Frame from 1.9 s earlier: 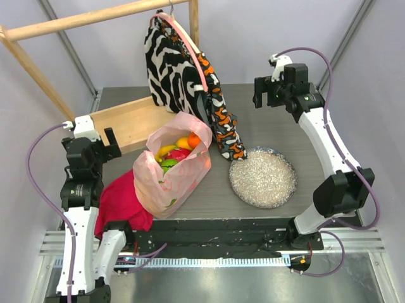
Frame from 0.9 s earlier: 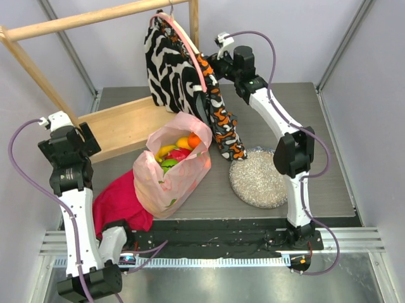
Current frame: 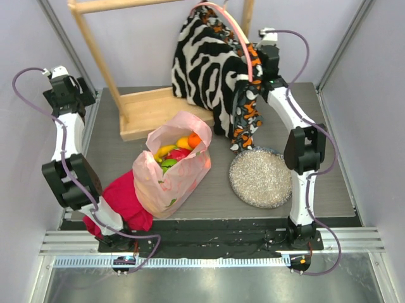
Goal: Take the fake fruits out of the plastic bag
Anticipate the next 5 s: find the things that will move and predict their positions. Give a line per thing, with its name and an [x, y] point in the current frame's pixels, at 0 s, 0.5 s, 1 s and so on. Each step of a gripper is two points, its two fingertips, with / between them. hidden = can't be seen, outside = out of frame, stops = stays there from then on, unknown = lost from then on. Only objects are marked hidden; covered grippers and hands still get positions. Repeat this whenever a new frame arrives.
wooden clothes rack: [162, 68] [187, 63] stops
zebra-print cloth on pink hanger: [211, 69] [228, 68] [228, 71] [235, 71] stops
orange and black patterned cloth: [242, 81] [255, 80] [256, 80] [263, 80] stops
pink plastic bag: [172, 165] [172, 165] [172, 165] [172, 165] [172, 165] [172, 165] [172, 165] [169, 161] [171, 141] [185, 130] [187, 132]
small green toy watermelon: [170, 167] [170, 167] [170, 167] [170, 167] [170, 167] [170, 167] [170, 167] [171, 167] hidden [166, 133] [166, 136]
red toy dragon fruit: [178, 156] [178, 156] [178, 156] [178, 156] [178, 156] [178, 156] [178, 156] [178, 156] hidden [192, 129] [195, 130]
toy orange: [195, 140] [195, 140] [195, 140] [195, 140] [195, 140] [195, 140] [196, 140] [197, 139] hidden [204, 114] [203, 115]
yellow toy banana: [166, 151] [166, 151] [166, 151] [166, 151] [166, 151] [166, 151] [166, 151] [166, 151] hidden [185, 117] [185, 121]
robot's left gripper: [64, 107]/[86, 97] [87, 100]/[102, 94] [118, 99]/[125, 99] [128, 134]/[142, 139] [132, 148]/[147, 159] [135, 153]/[149, 155] [146, 158]/[154, 156] [155, 157]/[155, 157] [141, 83]/[141, 83] [152, 135]/[152, 135] [152, 154]/[152, 154]
robot's right gripper: [237, 53]/[256, 54] [243, 57]/[261, 58] [266, 52]/[287, 54] [264, 100]/[280, 86] [222, 127]/[232, 111] [191, 137]/[199, 118] [192, 130]/[203, 113] [195, 119]/[198, 114] [199, 74]/[200, 74] [214, 105]/[223, 97] [200, 112]/[208, 94]

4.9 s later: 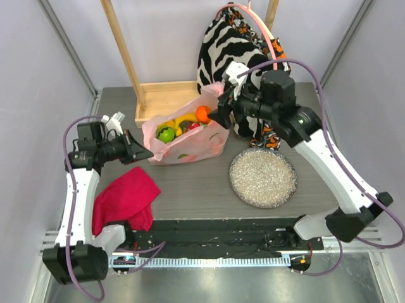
pink plastic bag: [187, 131] [187, 135] [184, 140] [183, 140] [182, 141] [182, 140] [181, 136] stops
small green toy watermelon: [166, 135] [166, 137] [167, 139] [167, 140] [167, 140] [169, 138] [223, 141] [241, 170] stops
robot's left gripper: [153, 153]/[153, 153] [154, 159]/[154, 159] [152, 158]/[152, 158] [148, 161]/[148, 161] [148, 162]/[148, 162] [147, 160]/[147, 160] [145, 142]/[145, 142] [144, 140]/[144, 140] [145, 144]/[145, 144] [145, 147]/[145, 147] [145, 148]/[145, 148]
robot's right gripper: [208, 114]/[218, 98] [182, 128]/[184, 124] [195, 175]/[198, 169] [166, 144]/[180, 136] [156, 140]/[172, 133] [165, 140]/[177, 133] [220, 144]/[228, 124] [242, 178]/[250, 164] [239, 175]/[248, 162] [238, 176]/[251, 159] [207, 141]/[218, 121]

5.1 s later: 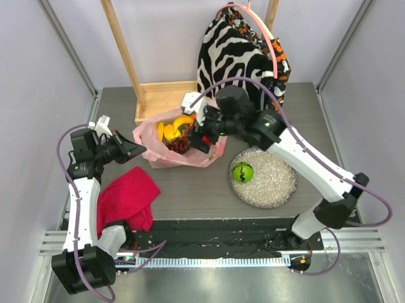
pink plastic bag: [181, 135] [181, 136] [182, 138] [183, 140] [182, 148] [183, 146] [184, 145] [184, 145] [183, 145] [182, 146] [183, 151]
small green toy watermelon: [243, 172] [243, 172] [243, 172] [243, 172] [243, 172] [243, 172] [243, 172] [243, 172] [245, 176] [249, 185] [253, 185]
red toy dragon fruit: [196, 134] [197, 136] [196, 137] [197, 139] [188, 130] [223, 102] [267, 146] [265, 157] [258, 157] stops
toy orange: [199, 116] hidden hidden hidden hidden [191, 134] [191, 134] [191, 134] [191, 134] [191, 134] [193, 139]
yellow toy bell pepper: [170, 133] [170, 133] [169, 138] [170, 140] [167, 145] [166, 145] [166, 145] [166, 145] [166, 146] [165, 147] [166, 149]
yellow toy banana: [183, 122] [182, 124] hidden hidden [183, 145] [181, 144] [180, 143] [180, 143] [181, 144] [183, 145] [184, 146]
dark red toy grapes: [179, 145] [177, 147] [177, 150] [179, 151] [181, 155] hidden hidden hidden hidden [180, 156] [179, 158]
small yellow toy fruit: [161, 129] [160, 134] [159, 142] [158, 144] hidden hidden hidden hidden hidden hidden hidden
robot's left gripper: [145, 147]/[145, 147] [145, 151]/[145, 151] [147, 165]/[147, 165] [147, 163]/[147, 163] [149, 156]/[149, 156] [147, 142]/[147, 142] [146, 139]/[146, 139] [146, 139]/[146, 139] [146, 142]/[146, 142] [154, 166]/[154, 166] [152, 172]/[152, 172]
robot's right gripper: [190, 143]/[196, 123] [183, 146]/[194, 129] [187, 141]/[199, 125] [189, 140]/[197, 128] [186, 135]/[195, 121] [214, 103]/[228, 87] [271, 152]/[286, 141] [260, 156]/[273, 147] [251, 157]/[267, 147] [216, 148]/[222, 129] [190, 167]/[194, 159]

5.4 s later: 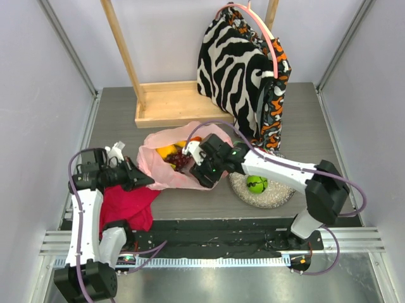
toy orange: [196, 143] hidden [194, 145] [197, 143] [200, 142] [200, 139] [200, 138] [198, 138] [191, 141] [194, 139] [186, 161]
yellow-orange toy fruit with leaf: hidden hidden [210, 160] [212, 162] [214, 163] [209, 151] [205, 141] hidden [206, 151] hidden hidden
robot's left gripper: [154, 180]/[154, 180] [155, 184]/[155, 184] [154, 185]/[154, 185] [154, 185]/[154, 185] [153, 176]/[153, 176] [155, 173]/[155, 173] [158, 178]/[158, 178] [158, 178]/[158, 178] [155, 167]/[155, 167] [155, 153]/[155, 153] [154, 166]/[154, 166]
robot's right gripper: [203, 184]/[209, 173] [199, 158]/[208, 147] [200, 166]/[214, 153] [201, 162]/[206, 155] [199, 150]/[203, 141] [194, 152]/[201, 146] [192, 140]/[206, 132] [191, 141]/[203, 134] [191, 148]/[199, 136] [195, 144]/[201, 134] [183, 175]/[190, 167]

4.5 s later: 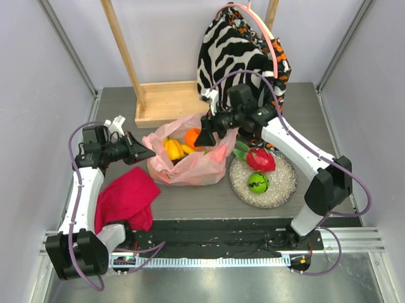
pink plastic bag: [189, 150] [185, 157] stops
toy orange: [194, 138] [187, 161] [186, 169] [187, 169] [187, 169] [188, 171] [189, 173] [189, 172] [188, 170] [186, 147] [245, 156]
robot's left gripper: [155, 153]/[155, 153] [154, 166]/[154, 166] [154, 182]/[154, 182] [155, 183]/[155, 183] [154, 181]/[154, 181] [153, 179]/[153, 179] [153, 176]/[153, 176] [152, 176]/[152, 176] [152, 175]/[152, 175] [152, 174]/[152, 174] [151, 170]/[151, 170]
robot's right gripper: [195, 144]/[201, 134] [183, 175]/[190, 167] [189, 166]/[199, 150] [180, 167]/[187, 157] [180, 170]/[193, 159] [177, 159]/[179, 157] [184, 165]/[186, 163] [182, 177]/[194, 165] [187, 176]/[194, 170] [183, 151]/[190, 141] [279, 147]/[290, 139]

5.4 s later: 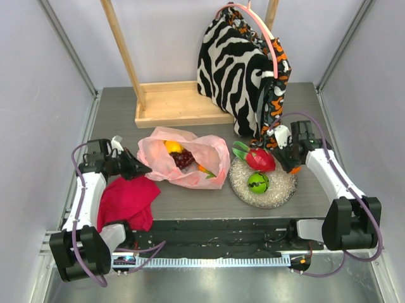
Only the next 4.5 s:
toy orange: [292, 166] [286, 163] [283, 163] hidden hidden hidden hidden [280, 164] hidden [280, 164]
yellow-orange toy fruit with leaf: [204, 169] [204, 169] [204, 169] [203, 168] [203, 165] [202, 164] [202, 164] hidden hidden [202, 160]
robot's right gripper: [285, 168]/[296, 160] [275, 166]/[292, 154] [259, 144]/[276, 130] [188, 153]/[192, 142] [166, 146]/[180, 138] [166, 142]/[177, 137] [166, 149]/[182, 145] [165, 145]/[181, 141] [169, 144]/[175, 141] [175, 139]/[178, 135]

